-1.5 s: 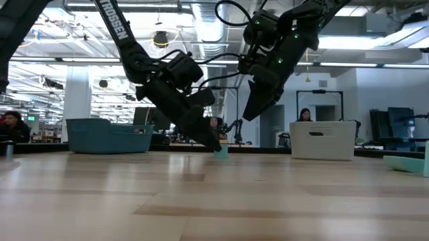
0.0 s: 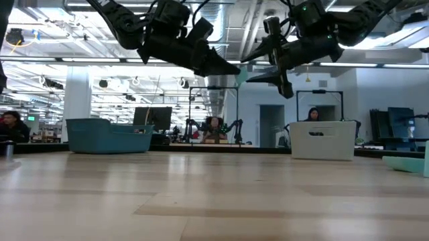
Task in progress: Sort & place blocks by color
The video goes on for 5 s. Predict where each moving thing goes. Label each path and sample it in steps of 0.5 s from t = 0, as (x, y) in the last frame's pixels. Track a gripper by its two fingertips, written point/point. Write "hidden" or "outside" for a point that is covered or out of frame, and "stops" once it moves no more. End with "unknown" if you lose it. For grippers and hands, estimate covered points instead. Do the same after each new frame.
small mint green block: (242, 76) (268, 86) (294, 96) (314, 104) hidden hidden hidden hidden hidden hidden hidden
robot's left gripper: (238, 73)/(239, 72) (240, 68)/(241, 68) (237, 72)/(241, 69) (216, 70)/(223, 63) (224, 60)/(231, 50) (229, 45)/(238, 32) (229, 36)/(239, 22) (238, 33)/(244, 18) (252, 48)/(254, 31) (244, 64)/(247, 50) (242, 67)/(245, 53)
robot's right gripper: (239, 60)/(244, 80) (239, 59)/(244, 78) (245, 68)/(248, 78) (311, 107)/(319, 111) (312, 136)/(321, 139) (309, 105)/(319, 111) (324, 82)/(329, 91) (377, 103)/(387, 113) (427, 130)/outside (398, 156)/(423, 158) (398, 170)/(422, 172)

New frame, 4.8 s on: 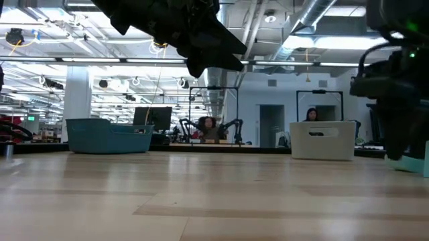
mint green half-round block: (406, 163) (404, 161) (402, 158) (400, 156) (401, 155) (398, 156) (386, 159) (372, 161) (367, 162) stops
robot's left gripper: (243, 67)/(245, 52) (242, 68)/(245, 54) (242, 68)/(245, 54) (242, 65)/(245, 49) (242, 62)/(245, 46) (244, 60)/(246, 44) (248, 53)/(250, 38) (256, 34)/(260, 17) (272, 42)/(277, 25) (326, 74)/(339, 63) (361, 139)/(381, 136)
robot's right gripper: (391, 161)/(417, 162) (396, 169)/(413, 170) (394, 165)/(411, 167) (390, 161)/(407, 163) (390, 160)/(406, 163) (391, 160)/(409, 163) (393, 160)/(413, 164) (364, 88)/(379, 102) (388, 94)/(403, 106) outside outside

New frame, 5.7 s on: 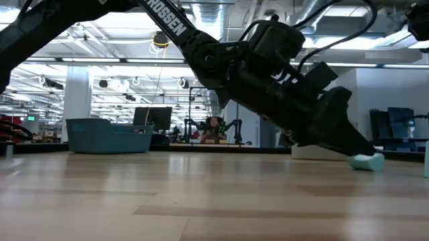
mint green half-round block: (367, 162) (368, 162) (370, 162) (371, 163) (372, 163) (373, 162) (368, 161) (359, 161) (356, 160) (353, 160) (347, 160)
robot's left gripper: (354, 152)/(373, 153) (362, 148)/(385, 143) (372, 155)/(402, 153) (368, 160)/(390, 160) (368, 161)/(373, 161) (369, 157)/(383, 153) (364, 155)/(400, 158) (355, 157)/(392, 163) (353, 157)/(390, 163) (353, 156)/(391, 160) (344, 142)/(381, 147)
robot's right gripper: outside outside outside outside (424, 93)/outside stops

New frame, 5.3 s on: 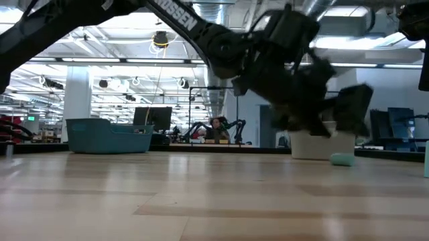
mint green half-round block: (343, 159) (338, 159) (334, 158) (330, 158) (322, 148) (306, 122) (289, 97) hidden hidden hidden hidden
robot's left gripper: (333, 130)/(369, 130) (325, 156)/(359, 158) (328, 164)/(354, 165) (329, 168)/(339, 169) (323, 157)/(332, 159) (313, 111)/(320, 111) (296, 90)/(301, 89) (293, 101)/(296, 100) (305, 102)/(309, 100) (302, 108)/(308, 106) (299, 105)/(307, 102)
robot's right gripper: (424, 92)/outside (422, 92)/outside (420, 91)/outside (418, 92)/outside (415, 90)/outside (415, 86)/outside (388, 86)/(409, 99) (344, 84)/(367, 98) (343, 85)/(367, 99) (346, 87)/(370, 100) (350, 82)/(372, 95)

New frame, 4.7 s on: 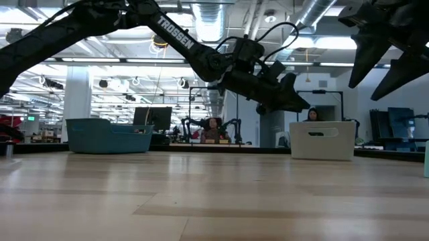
mint green angular block: (428, 159) (428, 159) (428, 159) (428, 159) (428, 159) (428, 159) (428, 159) (425, 159) (382, 136) (313, 78) (300, 41)
robot's left gripper: (302, 109)/(308, 106) (299, 99)/(307, 96) (299, 85)/(306, 79) (303, 90)/(310, 83) (315, 87)/(326, 79) (311, 92)/(325, 83) (297, 108)/(312, 100) (286, 119)/(297, 113) (279, 112)/(286, 106) (287, 66)/(286, 64) (294, 42)/(295, 49)
robot's right gripper: (347, 88)/(371, 100) (354, 81)/(374, 93) (366, 84)/(381, 95) outside outside outside/(420, 138) outside/(413, 152) outside (415, 158)/(392, 159) (312, 74)/(312, 85) (302, 32)/(301, 49)

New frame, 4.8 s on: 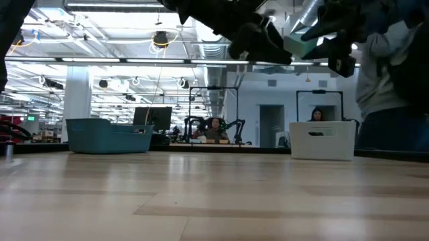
mint green angular block: (300, 44) (300, 37) (300, 30) (300, 23) (297, 40) (302, 79) (308, 110) hidden hidden hidden hidden
robot's left gripper: (290, 56)/(288, 63) (296, 36)/(297, 41) (297, 34)/(298, 36) (295, 28)/(296, 29) (286, 37)/(287, 37) (298, 81)/(299, 81) (301, 112)/(303, 111) (286, 103)/(293, 101) (257, 88)/(261, 84) (220, 63)/(222, 59) (193, 25)/(194, 23)
robot's right gripper: (301, 40)/(302, 55) (300, 27)/(300, 44) (300, 25)/(299, 42) (296, 27)/(296, 53) (301, 53)/(306, 75) (318, 70)/(329, 89) (325, 69)/(336, 87) (322, 87)/(334, 99) (339, 129)/(347, 131) (319, 90)/(324, 95) (285, 18)/(285, 19)

